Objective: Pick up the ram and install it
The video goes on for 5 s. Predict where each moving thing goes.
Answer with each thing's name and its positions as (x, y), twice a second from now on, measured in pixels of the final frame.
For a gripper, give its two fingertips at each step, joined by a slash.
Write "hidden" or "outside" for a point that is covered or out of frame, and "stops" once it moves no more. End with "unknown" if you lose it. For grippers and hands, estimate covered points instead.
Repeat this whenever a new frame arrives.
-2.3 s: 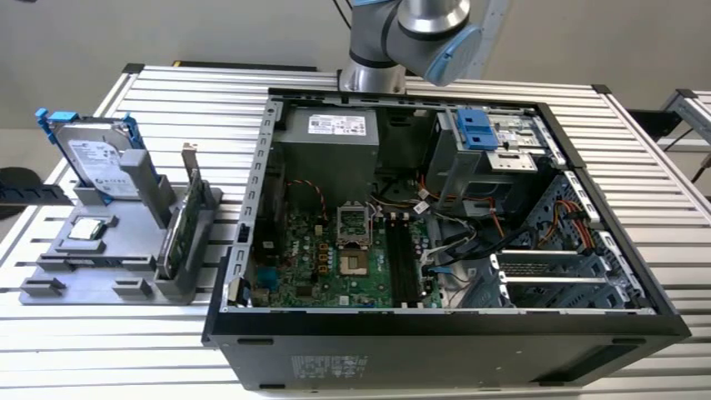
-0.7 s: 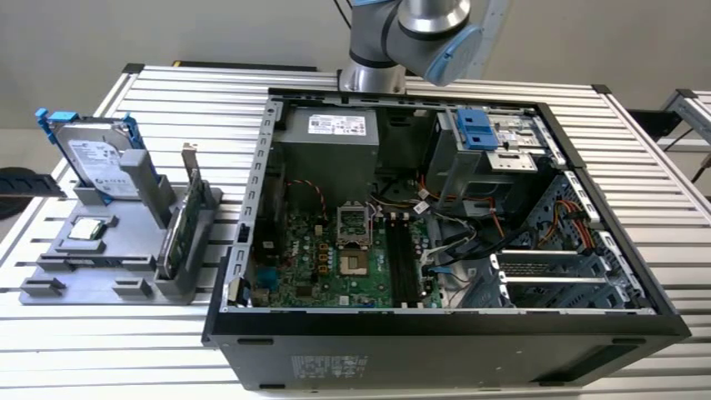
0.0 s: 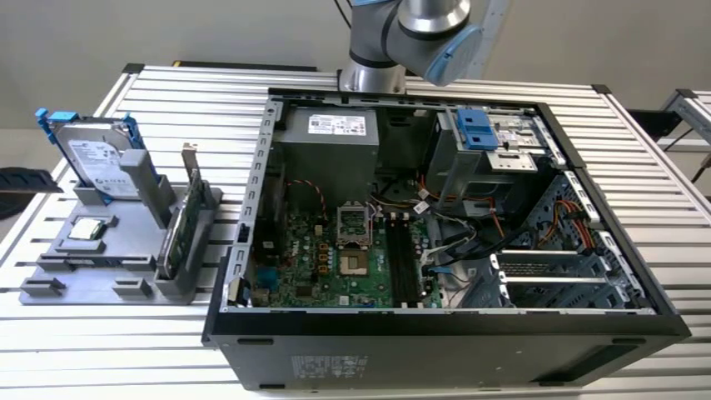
RAM stick: (26, 181) (24, 177) (23, 173) (22, 169) (21, 165) (20, 161) (19, 157) (17, 153) (16, 149) (14, 144) (12, 139)

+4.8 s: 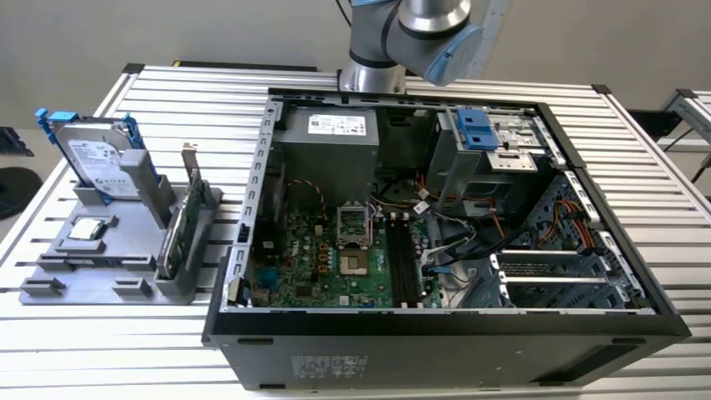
RAM stick: (13, 141) (11, 136) (10, 133) (10, 131) (16, 132) (22, 132) (29, 133) (36, 134) (44, 135) (52, 136) (61, 138)
gripper: outside outside outside outside outside outside outside (7, 141)/(7, 141) (28, 142)/(28, 142) (47, 144)/(47, 144) (63, 145)/(63, 145)

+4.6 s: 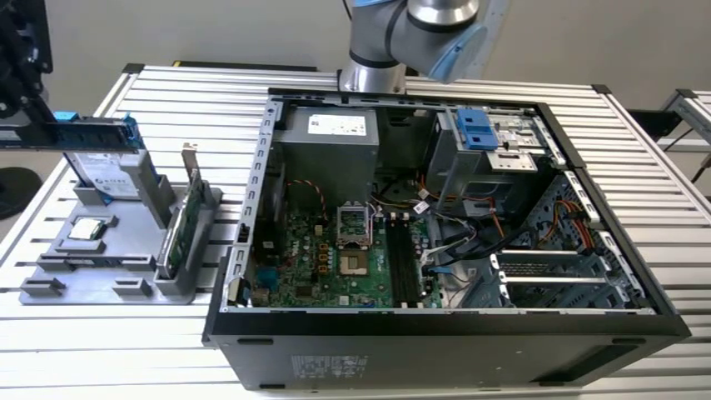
RAM stick: (53, 137) (63, 138) (73, 140) (84, 141) (95, 143) (105, 145) (114, 146) (123, 148) (133, 150) (143, 151) (154, 152)
gripper: (50, 144)/(50, 144) (65, 145)/(65, 145) (79, 147)/(79, 147) (90, 148)/(90, 148) (103, 150)/(103, 150) (111, 151)/(111, 151) (120, 152)/(120, 152) (130, 154)/(130, 154) (140, 155)/(140, 155) (152, 157)/(152, 157) (162, 158)/(162, 158)

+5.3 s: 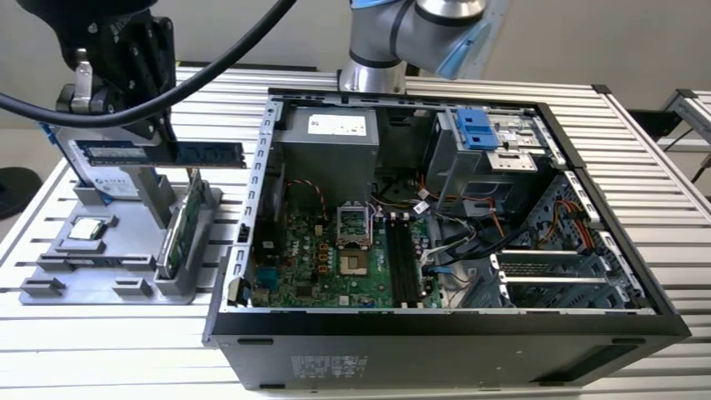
RAM stick: (161, 153) (171, 155) (180, 156) (188, 158) (194, 159) (201, 160) (208, 161) (214, 162) (225, 163) (236, 165) (248, 166)
gripper: (168, 159)/(168, 159) (177, 161)/(177, 161) (186, 162)/(186, 162) (193, 163)/(193, 163) (201, 165)/(201, 165) (207, 166)/(207, 166) (213, 167)/(213, 167) (221, 168)/(221, 168) (232, 169)/(232, 169) (243, 170)/(243, 170) (253, 172)/(253, 172)

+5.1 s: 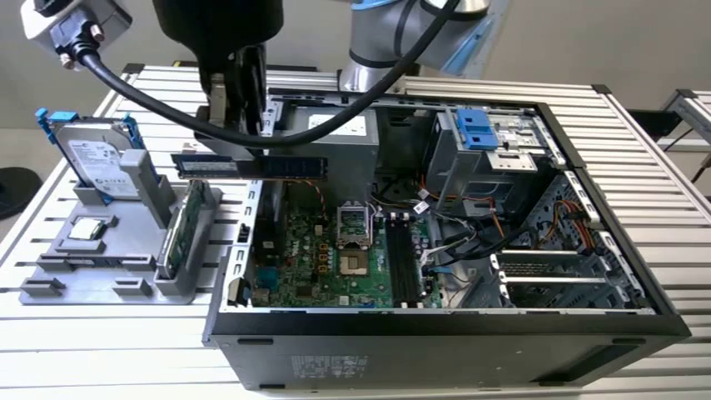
RAM stick: (250, 167) (259, 168) (269, 169) (278, 170) (288, 172) (297, 172) (303, 174) (311, 175) (318, 176) (326, 177) (333, 178)
gripper: (255, 172)/(255, 172) (264, 173)/(264, 173) (274, 174)/(274, 174) (283, 175)/(283, 175) (292, 176)/(292, 176) (300, 177)/(300, 177) (309, 178)/(309, 178) (316, 179)/(316, 179) (324, 180)/(324, 180) (331, 181)/(331, 181) (338, 183)/(338, 183)

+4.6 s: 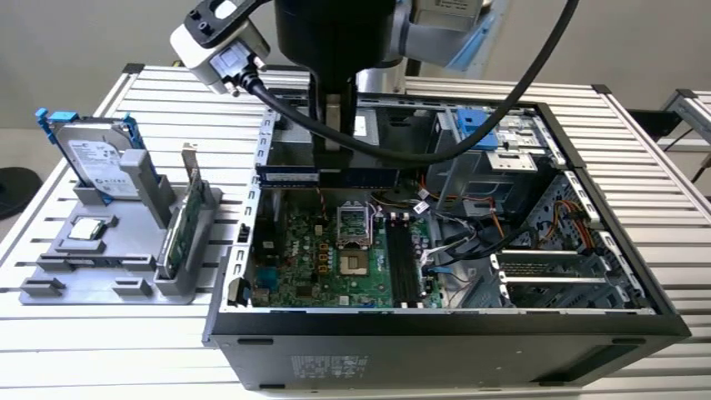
RAM stick: (328, 178) (335, 178) (342, 179) (349, 181) (355, 183) (361, 184) (366, 185) (371, 187) (378, 187) (384, 186) (390, 186)
gripper: (332, 182)/(332, 182) (339, 183)/(339, 183) (346, 184)/(346, 184) (353, 185)/(353, 185) (359, 187)/(359, 187) (364, 188)/(364, 188) (367, 189)/(367, 189) (372, 190)/(372, 190) (379, 190)/(379, 190) (385, 189)/(385, 189) (389, 189)/(389, 189)

